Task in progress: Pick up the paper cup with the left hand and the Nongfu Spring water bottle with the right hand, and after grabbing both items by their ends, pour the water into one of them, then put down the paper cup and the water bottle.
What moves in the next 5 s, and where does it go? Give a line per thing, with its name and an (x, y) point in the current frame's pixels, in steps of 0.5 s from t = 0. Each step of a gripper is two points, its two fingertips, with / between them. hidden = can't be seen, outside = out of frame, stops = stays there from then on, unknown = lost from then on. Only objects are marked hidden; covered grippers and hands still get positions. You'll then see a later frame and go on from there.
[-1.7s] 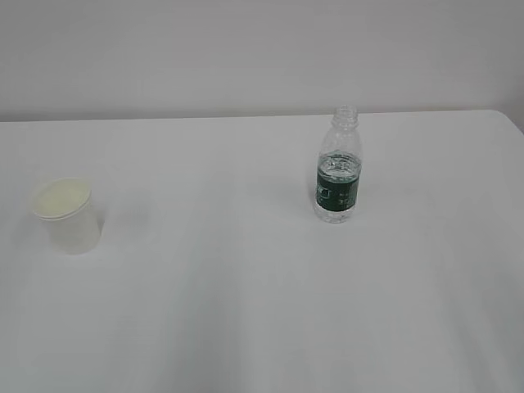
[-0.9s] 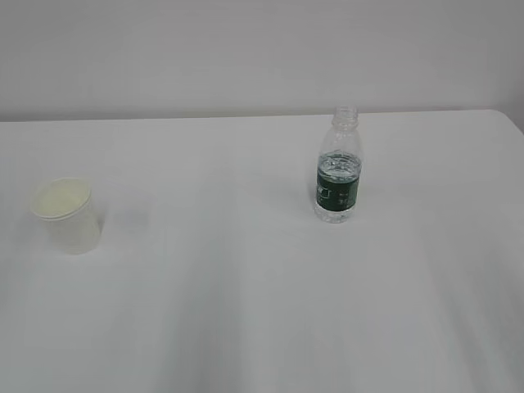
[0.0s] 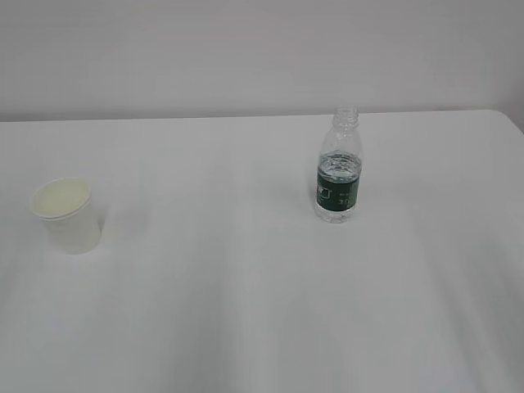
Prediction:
robot's left gripper: outside outside outside outside outside outside outside/(16, 262) outside/(17, 243) outside/(25, 236) (12, 235)/(50, 245) outside/(35, 242)
robot's right gripper: outside outside outside (496, 152)/outside (457, 172)/(511, 151) (434, 205)/(483, 185) (427, 220)/(474, 200) (431, 264)/(477, 243) (417, 296)/(459, 274) (415, 297)/(457, 276) (411, 291)/(453, 267)

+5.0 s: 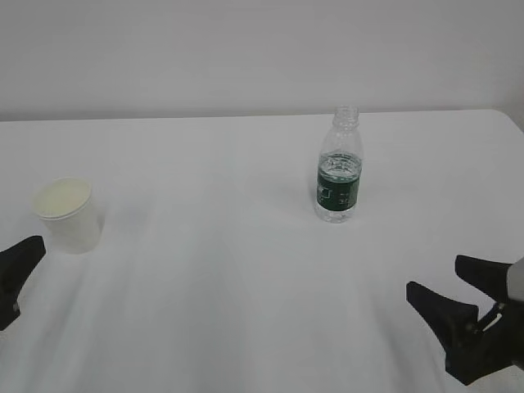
robot's left gripper: outside/(35, 242) outside/(29, 244) outside/(35, 253) outside/(44, 268) outside/(43, 267) outside/(40, 266) outside/(38, 266) outside/(36, 266) outside/(38, 267) outside/(42, 280) outside/(41, 279)
robot's right gripper: (411, 291)/(453, 267) (404, 269)/(445, 243) (404, 268)/(445, 243) (401, 264)/(445, 237) (384, 254)/(426, 230) (377, 248)/(418, 225) (370, 242)/(409, 220) (360, 237)/(399, 218) (352, 231)/(389, 214) (350, 215)/(387, 199) (344, 196)/(381, 180)

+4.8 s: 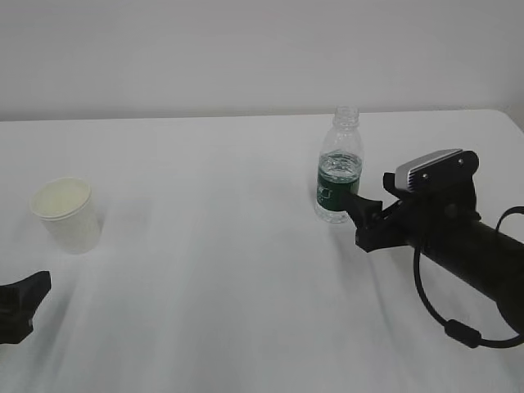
robot's right gripper: (346, 198)/(382, 183) (340, 210)/(375, 195) (335, 213)/(369, 199) (331, 201)/(365, 187) (326, 193)/(360, 179) (321, 189)/(353, 176) (316, 183)/(348, 170) (315, 181)/(347, 168) (313, 181)/(344, 168) (313, 183)/(338, 171) (313, 183)/(335, 172)

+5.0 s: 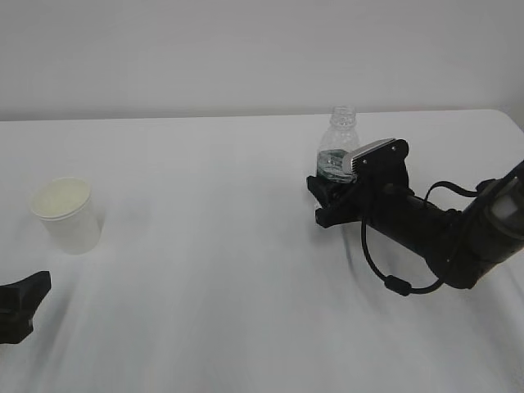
clear water bottle with green label: (337, 166) (337, 166) (336, 164) (339, 157) (347, 149) (358, 149) (368, 158) (379, 166) stops
robot's left gripper: outside/(41, 279) outside/(41, 279) outside/(41, 279) outside/(41, 279) outside/(41, 279) outside/(41, 279) outside/(41, 279) outside/(42, 280) outside/(39, 279) (6, 273)/(53, 274) (27, 264)/(72, 265)
robot's right gripper: (313, 183)/(335, 172) (313, 183)/(335, 172) (313, 181)/(334, 170) (314, 173)/(336, 161) (320, 169)/(343, 156) (329, 175)/(353, 161) (338, 181)/(363, 166) (344, 189)/(369, 174) (343, 190)/(368, 175) stops

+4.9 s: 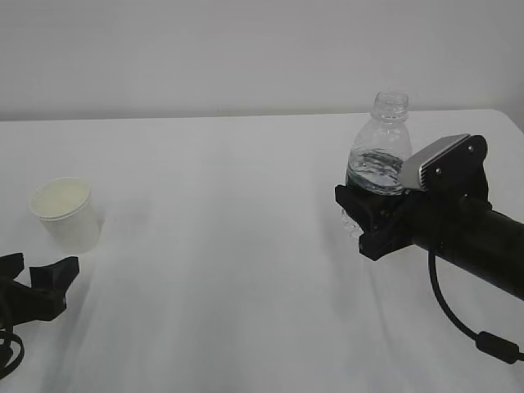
white paper cup: (67, 216) (67, 216) (67, 216) (67, 216) (67, 216) (67, 216) (67, 216) (69, 214) (69, 212) (68, 209) (71, 206)
robot's left gripper: (25, 264)/(70, 265) (36, 263)/(79, 268) (38, 259)/(81, 266) (35, 256)/(78, 262) (33, 244)/(76, 247) (26, 239)/(69, 241) (43, 240)/(83, 243) (52, 236)/(91, 238) (43, 229)/(82, 229) (49, 228)/(87, 228) (58, 225)/(95, 226)

